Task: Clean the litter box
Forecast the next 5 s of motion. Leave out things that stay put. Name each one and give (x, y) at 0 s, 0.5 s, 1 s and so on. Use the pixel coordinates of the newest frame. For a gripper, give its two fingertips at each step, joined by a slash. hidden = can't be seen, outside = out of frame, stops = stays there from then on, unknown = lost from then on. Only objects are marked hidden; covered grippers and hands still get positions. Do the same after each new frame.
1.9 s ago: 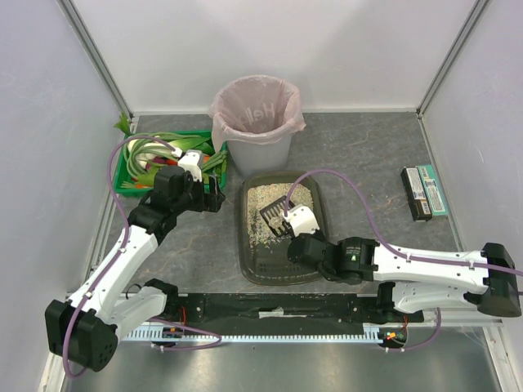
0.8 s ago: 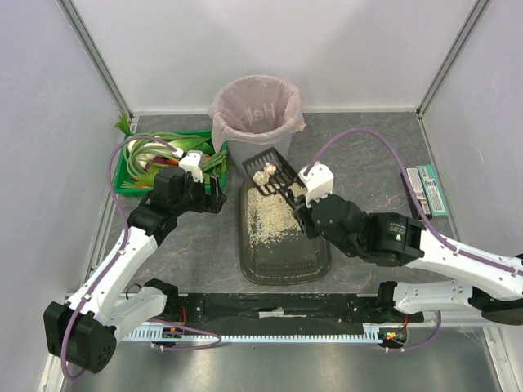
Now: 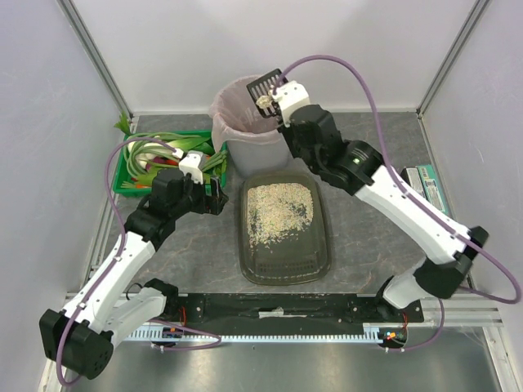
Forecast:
black slotted litter scoop: (274, 105) (271, 92) (271, 95) (271, 97) (267, 93) (264, 101) (265, 106) (265, 101) (268, 112) (278, 102) (282, 90)
beige litter clumps: (266, 100) (266, 85) (266, 99) (263, 99) (259, 93) (257, 108) hidden hidden hidden hidden hidden
robot's right gripper: (292, 133)/(299, 129) (288, 120)/(293, 115) (292, 120)/(296, 114) (293, 118)/(294, 112) (290, 110)/(290, 104) (288, 110)/(286, 106) (290, 109)/(287, 105) (290, 114)/(287, 110) (288, 122)/(286, 119) (304, 128)/(302, 125) (306, 113)/(305, 110)

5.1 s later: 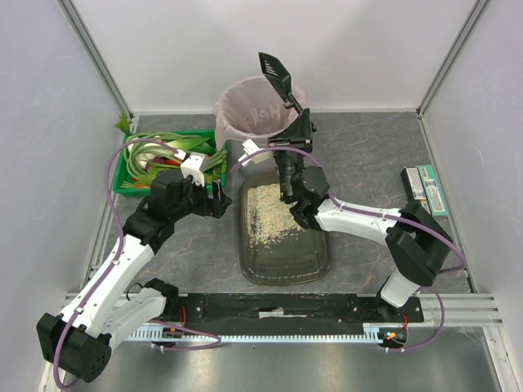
black slotted litter scoop: (284, 87) (295, 90) (318, 117) (324, 159) (302, 212) (292, 232) (299, 236) (297, 239) (293, 227) (289, 217) (292, 215)
robot's left gripper: (209, 194)/(231, 200) (208, 194)/(230, 199) (214, 196)/(235, 203) (235, 194)/(255, 200) (237, 189)/(257, 195) (242, 195)/(261, 202) (241, 202)/(257, 207) (242, 205)/(257, 210) (245, 207)/(257, 212) (248, 209)/(260, 214) (243, 202)/(260, 209)
robot's right gripper: (305, 111)/(305, 108) (317, 121)/(320, 117) (346, 143)/(355, 139) (333, 198)/(340, 194) (321, 237)/(327, 233) (306, 251)/(312, 248) (310, 247)/(316, 244) (312, 256)/(317, 252) (310, 242)/(315, 238) (301, 227)/(307, 224) (309, 229)/(315, 226)

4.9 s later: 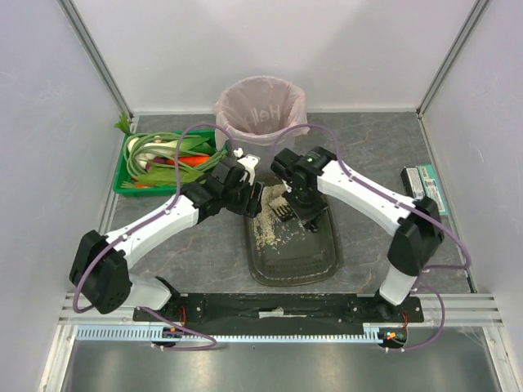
black slotted litter scoop: (292, 214) (299, 227) (292, 225) (286, 223) (284, 215) (282, 212) (281, 211) (284, 213) (290, 216) (295, 221) (293, 225)
robot's left gripper: (244, 203)/(260, 209) (243, 206)/(261, 213) (247, 211)/(259, 215) (249, 212)/(257, 215) (250, 212)/(257, 214) (250, 211)/(257, 214) (250, 210)/(257, 213) (244, 205)/(260, 212) (238, 196)/(260, 204) (235, 193)/(257, 202) (233, 191)/(255, 200)
robot's right gripper: (307, 228)/(313, 225) (316, 243)/(322, 240) (312, 246)/(318, 243) (300, 239)/(306, 236) (297, 230)/(303, 228) (293, 231)/(299, 229) (291, 231)/(297, 230) (292, 234)/(298, 232) (304, 241)/(310, 239) (312, 245)/(318, 243) (312, 252)/(318, 248)

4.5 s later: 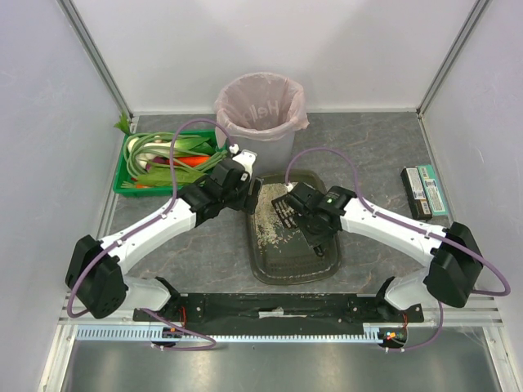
black slotted litter scoop: (295, 221) (293, 225) (295, 227) (295, 225) (295, 222) (291, 198) (281, 136) (276, 81) (277, 72) (290, 76) (301, 141)
robot's left gripper: (234, 193)/(256, 201) (233, 191)/(255, 200) (229, 188)/(252, 197) (228, 190)/(251, 199) (227, 189)/(250, 198) (222, 185)/(246, 193) (214, 180)/(239, 187) (209, 177)/(235, 183) (205, 175)/(231, 180) (204, 174)/(230, 179) (198, 173)/(223, 177)
robot's right gripper: (312, 246)/(318, 243) (312, 252)/(318, 248) (317, 253)/(323, 250) (318, 253)/(323, 249) (318, 250)/(324, 246) (310, 233)/(317, 229) (291, 192)/(298, 189) (293, 116)/(299, 113) (300, 96)/(303, 92) (312, 96)/(318, 92) (319, 166)/(327, 164)

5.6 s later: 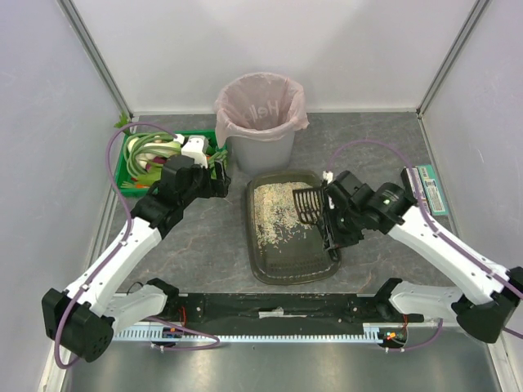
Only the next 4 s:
black slotted litter scoop: (314, 217) (302, 213) (290, 209) (285, 208) (287, 210) (291, 210) stops
robot's left gripper: (205, 177)/(229, 179) (203, 176)/(228, 179) (200, 176)/(225, 177) (200, 176)/(225, 178) (200, 176)/(225, 178) (201, 176)/(225, 178) (202, 176)/(227, 178) (193, 171)/(216, 170) (181, 164)/(205, 163)
robot's right gripper: (325, 248)/(332, 248) (311, 254)/(317, 253) (297, 238)/(303, 237) (297, 234)/(303, 232) (297, 236)/(303, 235) (292, 234)/(305, 232) (282, 223)/(295, 219) (299, 176)/(314, 174) (368, 141)/(385, 145)

